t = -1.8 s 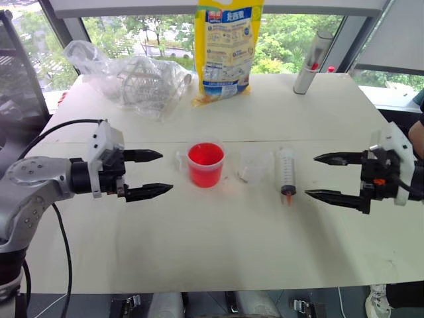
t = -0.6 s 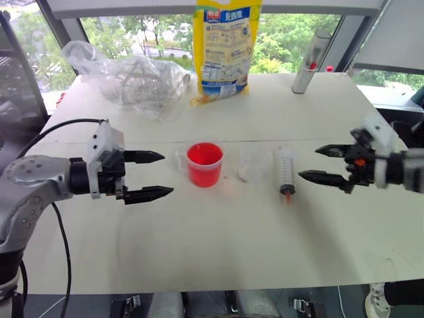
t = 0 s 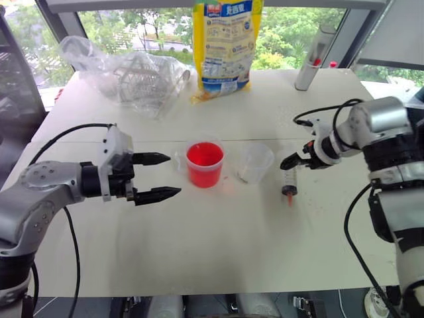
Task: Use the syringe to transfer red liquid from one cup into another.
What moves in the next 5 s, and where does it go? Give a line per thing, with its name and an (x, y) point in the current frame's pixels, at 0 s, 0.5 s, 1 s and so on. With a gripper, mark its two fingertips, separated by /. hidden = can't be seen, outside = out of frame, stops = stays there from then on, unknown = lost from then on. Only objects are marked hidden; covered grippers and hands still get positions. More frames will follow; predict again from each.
clear plastic syringe: (288, 172) (290, 171) (295, 167) (249, 131) (203, 94) (194, 129) (196, 131) (197, 133) (199, 131) stops
left gripper: (171, 158)/(182, 189) (168, 158)/(182, 189) (169, 155)/(182, 187) (166, 134)/(179, 165) (163, 113)/(176, 144) (169, 85)/(184, 120) (185, 76)/(199, 103) (195, 93)/(199, 102) (201, 92)/(203, 97) (203, 88)/(205, 93) (204, 85)/(206, 90)
right gripper: (284, 160)/(280, 168) (282, 168)/(280, 175) (289, 163)/(286, 170) (248, 129)/(237, 139) (207, 94)/(187, 108) (195, 126)/(183, 140) (197, 129)/(185, 142) (198, 131)/(186, 145) (200, 129)/(188, 142) stops

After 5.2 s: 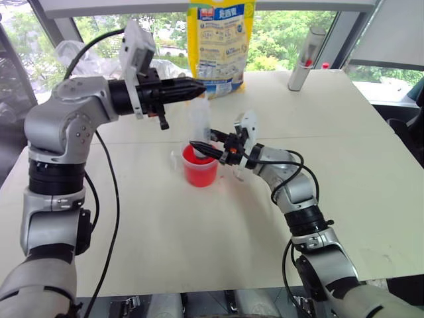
clear plastic syringe: (201, 128) (201, 126) (201, 125) (190, 136) (191, 121) (225, 110) (261, 103) (266, 107) (265, 110) (264, 111) (262, 115)
left gripper: (204, 83)/(206, 89) (205, 79)/(207, 84) (205, 77)/(207, 82) (184, 49)/(203, 83) (168, 37)/(190, 68) (184, 34)/(206, 65) (214, 36)/(233, 68) (251, 28)/(270, 59) (269, 47)/(284, 68) (281, 61)/(284, 66) (278, 69)/(281, 74)
right gripper: (201, 128)/(189, 142) (202, 127)/(190, 141) (202, 127)/(189, 141) (191, 138)/(180, 153) (193, 121)/(180, 137) (226, 111)/(211, 125) (262, 103)/(244, 116) (267, 107)/(250, 120) (266, 110)/(249, 122) (265, 111)/(248, 123) (262, 115)/(246, 127)

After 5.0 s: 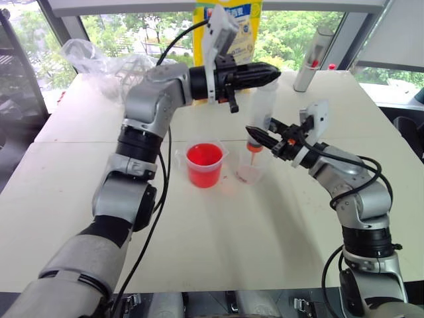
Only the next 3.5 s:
clear plastic syringe: (262, 115) (261, 119) (260, 123) (271, 108) (282, 93) (298, 89) (295, 126) (293, 162)
left gripper: (278, 69)/(281, 74) (277, 76)/(280, 81) (276, 81)/(279, 86) (245, 91)/(252, 104) (214, 101)/(225, 123) (193, 119)/(205, 146) (191, 127)/(204, 155) (190, 134)/(203, 164)
right gripper: (262, 115)/(246, 127) (262, 115)/(246, 128) (262, 119)/(245, 132) (272, 105)/(255, 117) (283, 91)/(264, 102) (300, 88)/(282, 99) (294, 123)/(283, 132) (289, 158)/(284, 164)

